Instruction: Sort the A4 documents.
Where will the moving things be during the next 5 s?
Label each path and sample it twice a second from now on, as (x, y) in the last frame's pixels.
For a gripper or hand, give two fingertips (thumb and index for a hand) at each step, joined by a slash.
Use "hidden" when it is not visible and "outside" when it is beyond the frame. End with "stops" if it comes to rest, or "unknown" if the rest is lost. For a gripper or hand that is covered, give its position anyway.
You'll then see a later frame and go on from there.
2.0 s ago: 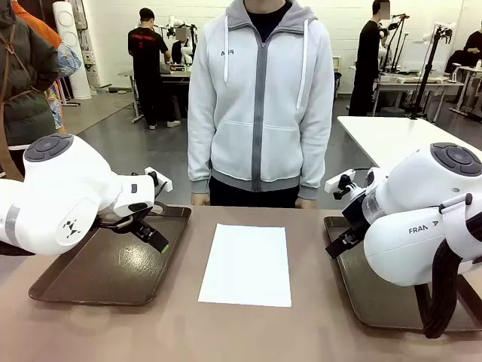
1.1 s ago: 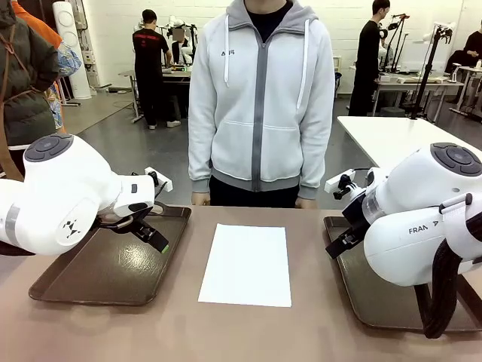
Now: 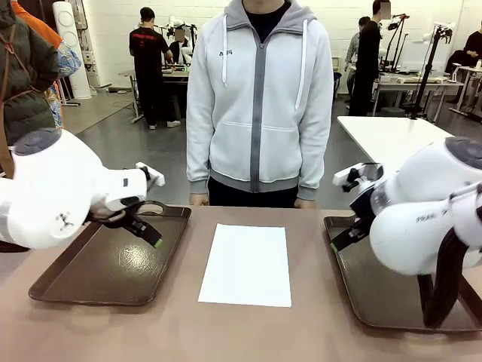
white paper sheet: (248, 266) (248, 266) (248, 266) (248, 266) (248, 266) (248, 266) (248, 266) (248, 266) (248, 266) (248, 265) (250, 257)
hand on the left: (205, 211)/(200, 216) (205, 211)/(200, 216) (204, 211)/(200, 216) (204, 211)/(200, 216) (204, 211)/(200, 216) (204, 211)/(200, 216) (205, 211)/(200, 216) (210, 206)/(206, 210) (218, 204)/(213, 205) (220, 217)/(214, 215) (220, 222)/(214, 220)
hand on the right: (297, 213)/(302, 219) (297, 213)/(301, 219) (297, 213)/(301, 219) (297, 213)/(301, 219) (297, 213)/(301, 219) (297, 213)/(301, 219) (297, 213)/(301, 219) (290, 204)/(295, 210) (280, 197)/(286, 205) (281, 212)/(287, 220) (280, 220)/(286, 230)
robot's left gripper: (155, 242)/(131, 227) (104, 194)/(83, 186) (93, 184)/(76, 176) stops
robot's right gripper: (364, 230)/(337, 244) (422, 192)/(397, 199) (453, 170)/(434, 174) (459, 176)/(442, 179) (456, 183)/(439, 186) stops

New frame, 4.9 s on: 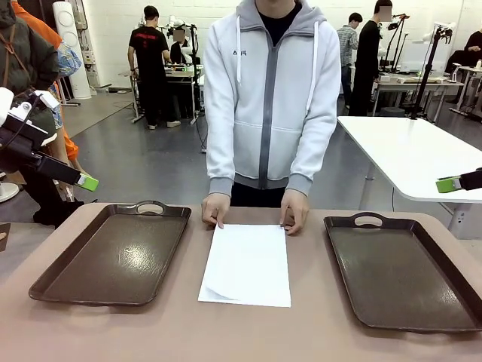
white paper sheet: (249, 264) (255, 227) (244, 206) (233, 193) (247, 188) (248, 183) (245, 185) (243, 189) (241, 193) (249, 188) (253, 184)
hand on the left: (221, 227)/(215, 223) (214, 201)/(211, 206) (218, 181)/(215, 187) (227, 167)/(221, 172) (234, 172)/(229, 174) (231, 172)/(230, 172) (229, 172)/(229, 172) (227, 174)/(229, 173) (226, 176)/(228, 173) (229, 174)/(231, 172) (232, 172)/(234, 170)
hand on the right: (282, 224)/(288, 233) (274, 205)/(281, 216) (269, 190)/(276, 198) (266, 178)/(273, 181) (270, 174)/(278, 177) (322, 195)/(337, 200) (350, 202)/(370, 209) (368, 204)/(393, 212) (386, 206)/(416, 216) (391, 208)/(421, 217) (394, 209)/(423, 219)
robot's right gripper: (457, 182)/(439, 186) (457, 182)/(439, 186) (457, 182)/(439, 186) (457, 182)/(439, 186) (457, 182)/(439, 186) (457, 182)/(439, 186) (457, 182)/(439, 186) (457, 182)/(439, 186) (457, 182)/(439, 186) (448, 186)/(432, 186) (375, 188)/(366, 172)

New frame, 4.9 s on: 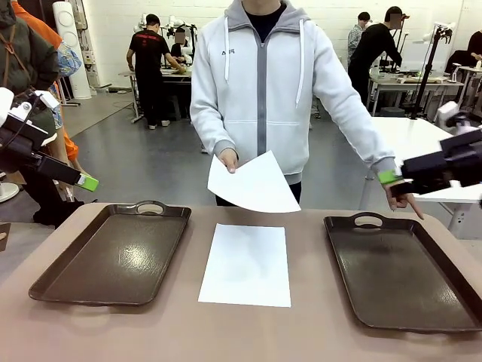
hand on the right: (394, 209)/(423, 219) (395, 208)/(424, 218) (395, 208)/(425, 218) (395, 207)/(425, 217) (390, 210)/(419, 221) (386, 212)/(414, 223) (387, 211)/(415, 222) (387, 210)/(415, 220) (386, 209)/(414, 219) (383, 209)/(411, 220) (380, 211)/(406, 223)
robot's right gripper: (388, 190)/(378, 177) (339, 199)/(333, 177) (326, 198)/(319, 172) (310, 201)/(304, 174) (294, 204)/(287, 177) (284, 203)/(277, 176) (278, 211)/(270, 185) (280, 207)/(272, 181) (279, 203)/(271, 177) (273, 200)/(268, 184) (270, 192)/(269, 190)

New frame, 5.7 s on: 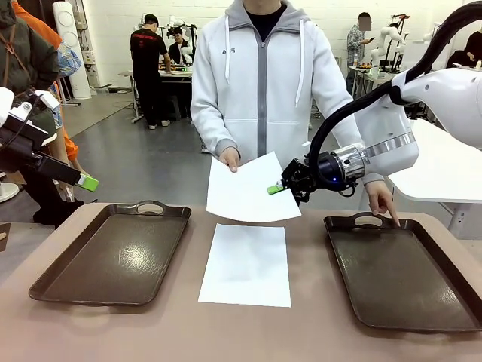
white paper sheet: (251, 190) (254, 196) (257, 202) (258, 203) (259, 202) (281, 205) (319, 207) (359, 239) (364, 256) (382, 259) (387, 266)
hand on the left: (234, 171)/(236, 170) (231, 174)/(233, 176) (227, 177)/(230, 182) (224, 180)/(226, 187) (219, 183)/(223, 193) (221, 193)/(222, 200) (204, 205)/(200, 209) stops
hand on the right: (375, 213)/(399, 226) (371, 212)/(397, 224) (367, 211)/(395, 222) (363, 211)/(395, 221) (361, 210)/(395, 221) (361, 210)/(395, 221) (361, 210)/(395, 221) (361, 207)/(394, 221) (359, 204)/(392, 221) (360, 207)/(389, 219) (361, 207)/(389, 219)
robot's right gripper: (270, 192)/(270, 192) (272, 192)/(271, 191) (271, 191)/(271, 191) (271, 191)/(271, 191) (271, 191)/(271, 191) (285, 188)/(285, 187) (328, 190)/(328, 189) (368, 219)/(368, 219) (381, 247)/(381, 247) (402, 256)/(402, 255) (408, 263)/(408, 262)

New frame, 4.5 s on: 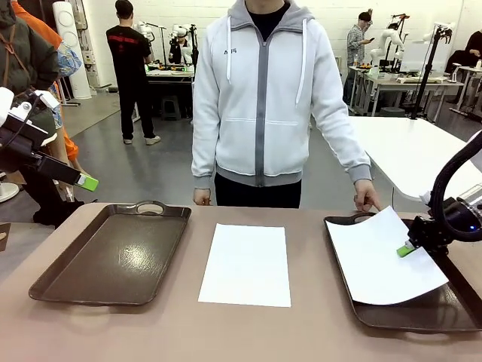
white paper sheet: (382, 259) (387, 266) (388, 267) stops
hand on the left: (207, 204)/(203, 208) (208, 204)/(204, 208) (204, 204)/(200, 207) (199, 203)/(194, 206) (194, 203)/(189, 205) (189, 201)/(187, 205) (190, 200)/(188, 205) (194, 201)/(190, 205) (199, 202)/(193, 205) stops
hand on the right: (360, 207)/(389, 219) (361, 207)/(389, 219) (361, 207)/(390, 219) (362, 207)/(390, 219) (362, 207)/(390, 219) (363, 205)/(391, 219) (352, 203)/(375, 215) (333, 200)/(348, 209) (314, 198)/(322, 204) (306, 197)/(311, 202) (305, 198)/(310, 202)
robot's right gripper: (402, 256)/(402, 255) (408, 263)/(408, 262) (410, 262)/(410, 261) (409, 266)/(405, 262) (422, 269)/(405, 255) (446, 265)/(420, 246) (448, 265)/(421, 247) (448, 265)/(421, 247) (448, 265)/(421, 247) (450, 259)/(424, 243) (472, 209)/(451, 203)

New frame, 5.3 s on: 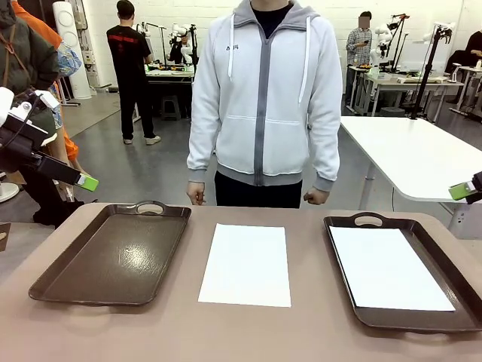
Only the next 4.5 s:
hand on the left: (201, 203)/(196, 206) (203, 203)/(198, 205) (217, 191)/(219, 195) (221, 222)/(212, 228) (224, 224)/(217, 227) (227, 224)/(219, 227) (229, 222)/(221, 228) (231, 219)/(223, 228) stops
hand on the right: (305, 198)/(310, 203) (297, 195)/(300, 201) (283, 183)/(286, 192) (282, 218)/(291, 233) (278, 217)/(290, 234) (277, 215)/(289, 234) (277, 213)/(287, 234) stops
robot's right gripper: (464, 199)/(451, 195) (449, 193)/(445, 191) (443, 186)/(441, 183) stops

